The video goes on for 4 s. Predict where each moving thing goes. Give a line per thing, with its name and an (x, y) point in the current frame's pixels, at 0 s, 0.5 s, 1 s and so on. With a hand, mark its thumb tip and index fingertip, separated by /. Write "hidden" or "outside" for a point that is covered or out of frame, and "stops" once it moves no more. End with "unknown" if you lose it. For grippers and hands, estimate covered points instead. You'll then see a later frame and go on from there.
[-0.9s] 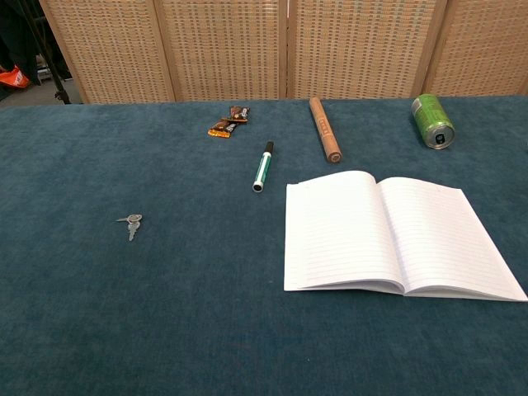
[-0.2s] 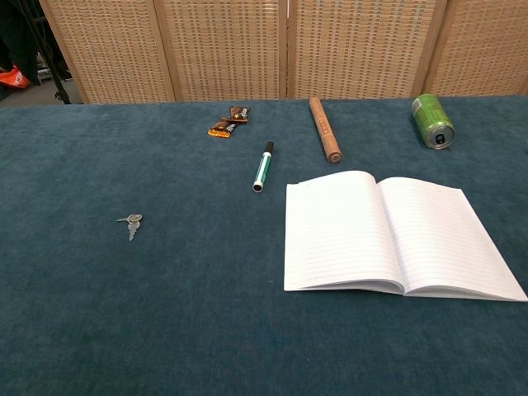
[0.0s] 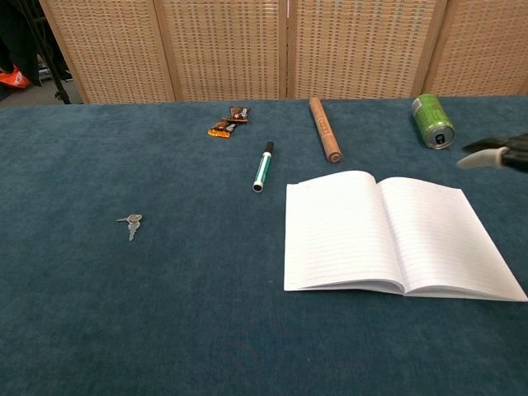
lined notebook with yellow and cream cover: (395, 237) (395, 237) (395, 237) (397, 234) (399, 232) (399, 232) (399, 224) (405, 206) (436, 187)
right robot hand: (526, 252)/(457, 164) (447, 269)/(376, 182) (386, 280)/(327, 208) (372, 288)/(311, 221) (366, 293)/(306, 229) (363, 292)/(302, 228) (349, 257)/(308, 224) (358, 211)/(323, 191) (412, 176)/(413, 141)

